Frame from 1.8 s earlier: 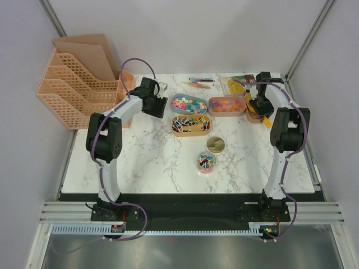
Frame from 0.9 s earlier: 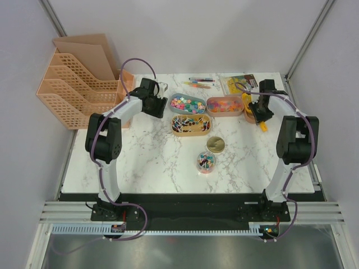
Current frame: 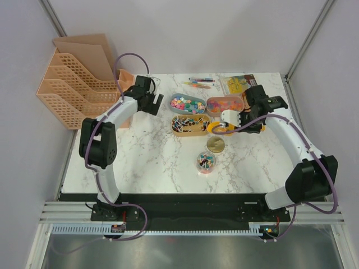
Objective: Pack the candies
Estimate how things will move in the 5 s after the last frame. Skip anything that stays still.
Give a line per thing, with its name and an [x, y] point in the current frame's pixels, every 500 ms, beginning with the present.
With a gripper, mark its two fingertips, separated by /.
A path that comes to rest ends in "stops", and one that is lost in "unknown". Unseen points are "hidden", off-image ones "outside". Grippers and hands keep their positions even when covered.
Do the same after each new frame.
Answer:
yellow plastic scoop: [232, 128] [227, 149] [226, 153] [229, 148] [231, 146] [233, 142] [265, 139] [266, 140] [265, 145] stops
robot's left gripper: [138, 105]/[154, 111] [133, 109]/[150, 115] [133, 109]/[150, 114] [133, 107]/[150, 111] [133, 107]/[150, 111] [136, 104]/[153, 108] [135, 106]/[152, 110] [134, 108]/[150, 112] [133, 107]/[149, 111] [138, 116]/[154, 120] [134, 119]/[151, 124]
robot's right gripper: [249, 132]/[249, 127] [245, 142]/[242, 137] [243, 141]/[240, 137] [245, 138]/[242, 134] [250, 139]/[247, 134] [250, 135]/[247, 130] [281, 148]/[284, 144] [271, 152]/[276, 151] [270, 145]/[281, 139] [239, 144]/[237, 126] [226, 144]/[217, 129]

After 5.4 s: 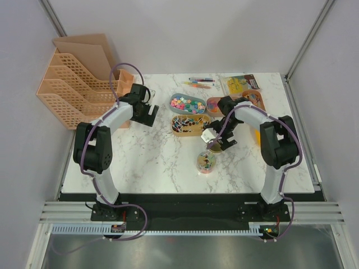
gold jar lid: [215, 145] [215, 145] [219, 137] [213, 150] [208, 160] stops
robot's right gripper: [224, 149]/[212, 136] [222, 150]/[210, 138] [223, 146]/[214, 134] [223, 150]/[211, 136] [217, 163]/[203, 151] [215, 165]/[201, 154] [214, 165]/[200, 154] [214, 166]/[200, 154] [215, 166]/[201, 152] [214, 158]/[210, 154] [207, 163]/[207, 163]

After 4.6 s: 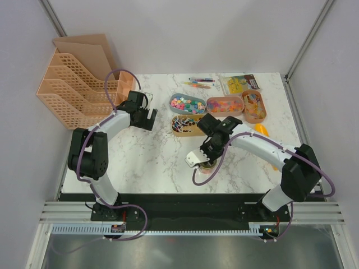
gold jar lid: [207, 160] [208, 160] [207, 160] [207, 160] [207, 160] [208, 159] [212, 158] [218, 158] [224, 156] [230, 154] [234, 153]
clear candy jar: [206, 163] [206, 163] [206, 163] [206, 163] [207, 163] [208, 162] [212, 160] [218, 160] [223, 158] [229, 156] [233, 155]
robot's left gripper: [133, 122]/[150, 127] [133, 122]/[150, 127] [133, 123]/[150, 128] [143, 129]/[157, 137] [178, 153]/[183, 167] [193, 156]/[200, 171] [205, 154]/[212, 170] [214, 155]/[221, 172] [222, 151]/[230, 167] [226, 150]/[235, 165] [231, 148]/[238, 164]
robot's right gripper: [211, 158]/[209, 157] [207, 163]/[207, 163] [206, 157]/[206, 157] [207, 151]/[205, 148] [226, 119]/[236, 102] [238, 123]/[250, 108] [238, 137]/[246, 123] [236, 142]/[241, 126] [236, 146]/[237, 128] [250, 150]/[248, 132] [243, 157]/[236, 140]

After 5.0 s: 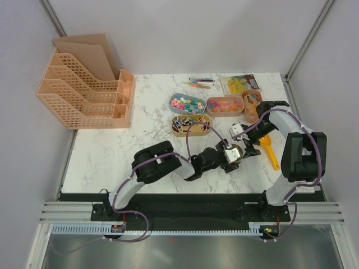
gold jar lid: [234, 153] [236, 152] [237, 153] [239, 153] [240, 154] [240, 154] stops
clear candy jar: [233, 155] [235, 155] [237, 155] [238, 155] [239, 156] [239, 156] stops
robot's left gripper: [231, 148]/[238, 164] [233, 149]/[238, 165] [236, 151]/[240, 167] [238, 153]/[241, 168] stops
robot's right gripper: [243, 157]/[235, 141] [242, 155]/[233, 139] [244, 156]/[235, 140] [247, 161]/[240, 145] [249, 163]/[242, 146] [250, 174]/[244, 156] [257, 159]/[256, 142] [251, 159]/[248, 142] [250, 157]/[247, 139] [241, 164]/[237, 147] [246, 168]/[241, 150]

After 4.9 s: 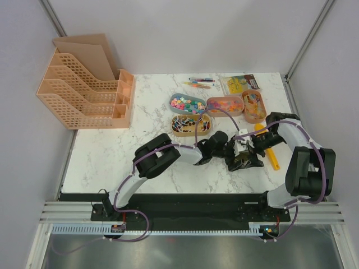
robot's left gripper: [239, 153]/[242, 169] [241, 151]/[244, 167] [227, 152]/[232, 168] [229, 150]/[235, 165] [231, 151]/[237, 167] [231, 152]/[238, 166] [233, 152]/[240, 167] [235, 153]/[242, 166] [234, 155]/[240, 167] stops
robot's right gripper: [245, 168]/[241, 150] [250, 167]/[246, 150] [251, 166]/[248, 149] [251, 166]/[248, 149] [250, 166]/[248, 150] [250, 166]/[248, 150] [250, 166]/[247, 150] [249, 165]/[248, 149] [253, 162]/[252, 147] [257, 153]/[254, 137] [255, 159]/[249, 143]

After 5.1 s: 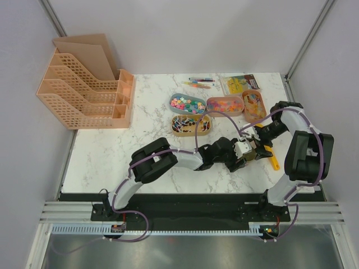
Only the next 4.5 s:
robot's right gripper: [254, 159]/[248, 142] [255, 162]/[250, 145] [257, 164]/[253, 146] [264, 173]/[262, 156] [276, 163]/[276, 146] [275, 152]/[278, 136] [260, 163]/[257, 145] [253, 163]/[249, 146] [253, 168]/[249, 150] [259, 171]/[254, 153]

